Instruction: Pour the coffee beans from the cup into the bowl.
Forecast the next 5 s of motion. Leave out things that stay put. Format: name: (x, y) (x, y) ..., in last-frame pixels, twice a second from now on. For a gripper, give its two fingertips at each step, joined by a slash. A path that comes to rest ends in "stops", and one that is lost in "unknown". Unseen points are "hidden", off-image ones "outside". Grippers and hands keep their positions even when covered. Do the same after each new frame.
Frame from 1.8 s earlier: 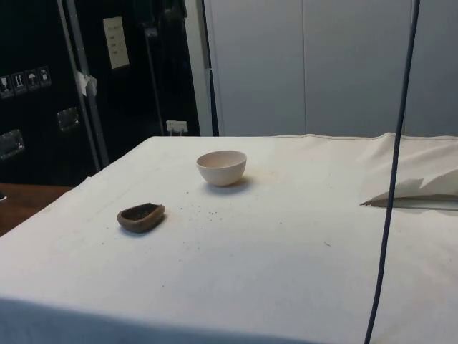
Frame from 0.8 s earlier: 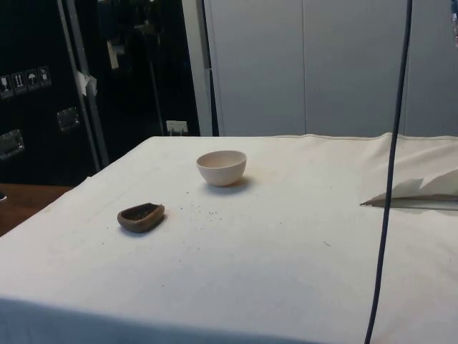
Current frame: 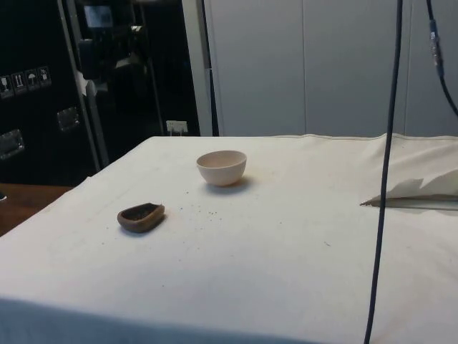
black two-finger gripper: (110, 105)/(136, 87) (106, 124)/(135, 106) (107, 144)/(137, 122) (108, 156)/(139, 132) (110, 171)/(141, 144) (110, 189)/(141, 163) (110, 207)/(140, 181) (109, 220)/(141, 194) (108, 226)/(139, 200) (107, 233)/(139, 207) (110, 238)/(139, 213)

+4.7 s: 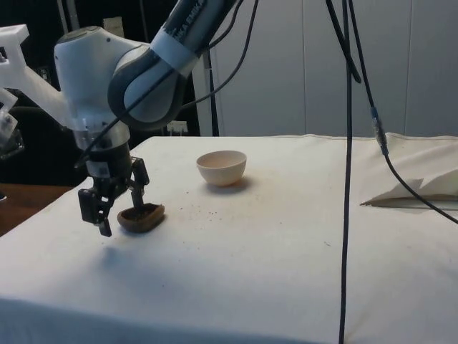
brown wooden cup: (141, 218) (141, 218) (139, 218) (138, 210) (138, 208) (138, 208) (139, 213) (138, 218) stops
black two-finger gripper: (107, 236)/(140, 210) (112, 239)/(139, 215) (122, 235)/(132, 223) (125, 234)/(130, 226) (125, 234)/(130, 226) (125, 234)/(130, 226) (120, 237)/(133, 222) (112, 240)/(138, 215) (107, 239)/(139, 212) stops

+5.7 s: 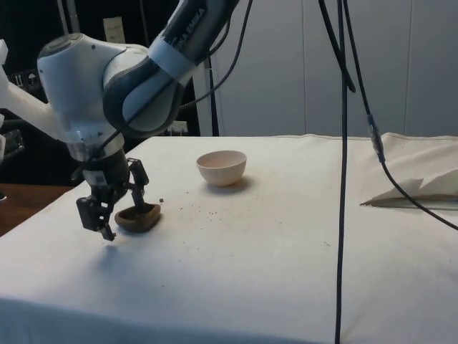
brown wooden cup: (138, 218) (139, 218) (140, 214) (136, 196) (134, 175) (136, 155) (143, 141) (156, 131) (170, 126) (183, 123) (190, 121)
black two-finger gripper: (111, 240)/(142, 211) (121, 235)/(135, 221) (125, 231)/(132, 224) (120, 213)/(127, 207) (117, 191)/(123, 185) (119, 170)/(125, 165) (127, 154)/(133, 149) (140, 144)/(145, 139) (154, 139)/(160, 134) (167, 134)/(173, 129) (174, 130)/(181, 125)

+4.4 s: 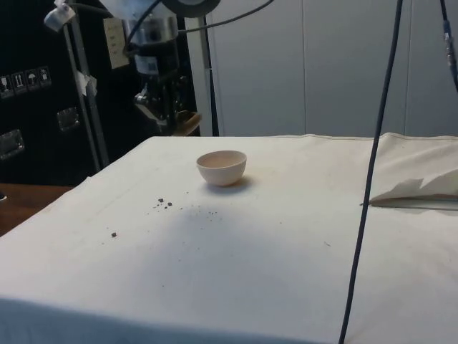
brown wooden cup: (182, 123) (189, 121) (193, 123) (197, 126) (199, 130) (200, 131) (206, 136) (210, 142) (211, 142) (212, 140) (212, 138)
black two-finger gripper: (165, 135)/(172, 130) (173, 130)/(180, 125) (179, 129)/(185, 125) (183, 130)/(189, 126) (187, 132)/(192, 128) (190, 133)/(195, 129) (198, 137)/(203, 134) (203, 142)/(208, 138) (205, 141)/(210, 137) (207, 136)/(211, 133) (207, 133)/(211, 131)

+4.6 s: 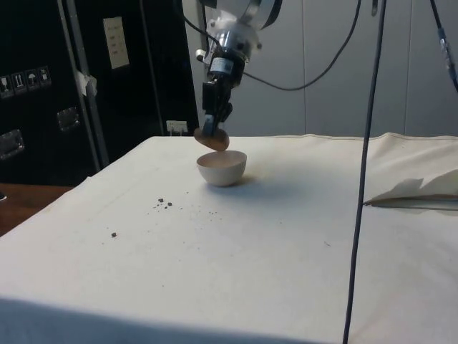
brown wooden cup: (212, 139) (212, 138) (212, 136) (212, 134) (212, 130) (212, 124) (213, 117) (214, 111) (213, 106) (213, 103) (212, 101)
black two-finger gripper: (207, 135)/(211, 133) (207, 132)/(211, 130) (207, 128)/(212, 127) (208, 124)/(212, 125) (208, 119)/(212, 120) (208, 111)/(212, 113) (208, 102)/(213, 105) (210, 94)/(213, 98) (210, 88)/(213, 92) (209, 84)/(213, 88) (209, 81)/(213, 86)

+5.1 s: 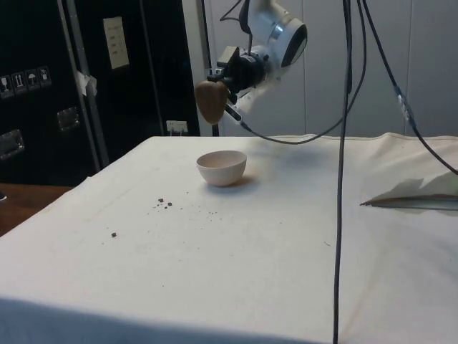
brown wooden cup: (211, 101) (212, 94) (212, 87) (212, 80) (213, 75) (214, 73) (214, 73) (214, 74) (214, 74) (212, 75) (210, 76)
black two-finger gripper: (209, 80)/(213, 85) (209, 72)/(213, 78) (210, 65)/(213, 71) (210, 58)/(214, 64) (211, 51)/(214, 58) (212, 49)/(215, 56) (213, 49)/(215, 55) (213, 50)/(215, 57) (213, 50)/(215, 57) (211, 52)/(214, 58) (210, 53)/(212, 60)

